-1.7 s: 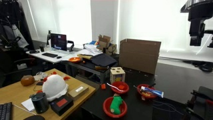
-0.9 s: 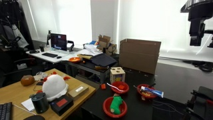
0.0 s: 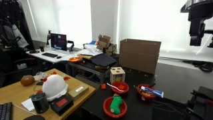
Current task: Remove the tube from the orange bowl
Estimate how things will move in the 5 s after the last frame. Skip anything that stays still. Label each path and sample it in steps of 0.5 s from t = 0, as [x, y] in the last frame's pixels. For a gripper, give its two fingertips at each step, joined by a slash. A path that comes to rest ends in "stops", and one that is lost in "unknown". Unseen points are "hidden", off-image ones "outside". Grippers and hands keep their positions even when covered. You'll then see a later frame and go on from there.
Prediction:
gripper: [197, 46]/[194, 46] [197, 46]/[194, 46] [197, 46]/[194, 46] [197, 46]/[194, 46] [192, 41]/[187, 41] [177, 45]/[172, 47] [170, 58]/[167, 60] [166, 66]/[163, 70] [161, 76]/[158, 80] [157, 82]/[154, 86] [157, 86]/[154, 91]

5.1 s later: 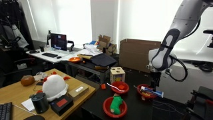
blue and white toothpaste tube: [152, 91] [152, 91] [152, 91] [153, 91] [155, 89] [159, 84] [155, 76] [149, 76] [145, 83] [142, 89] [139, 97]
gripper: [158, 87]/[155, 91] [157, 87]/[154, 92] [158, 90]/[155, 95] [158, 93]/[156, 96] [160, 92]/[160, 93] [165, 87]/[165, 88] [161, 77]/[161, 78] [154, 78]/[154, 79] [150, 86]/[149, 87] [146, 92]/[145, 93] [144, 102]/[143, 103]

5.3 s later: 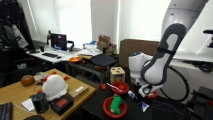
blue and white toothpaste tube: [138, 100] [135, 101] [135, 103] [136, 109] [138, 114] stops
gripper: [142, 105]/[141, 106] [137, 103]/[135, 104] [138, 107]/[136, 107] [137, 116]/[135, 117] outside [143, 119]/outside [149, 105]/[137, 111] [153, 83]/[142, 89] [152, 65]/[142, 69] [153, 56]/[146, 60] [151, 46]/[146, 49]

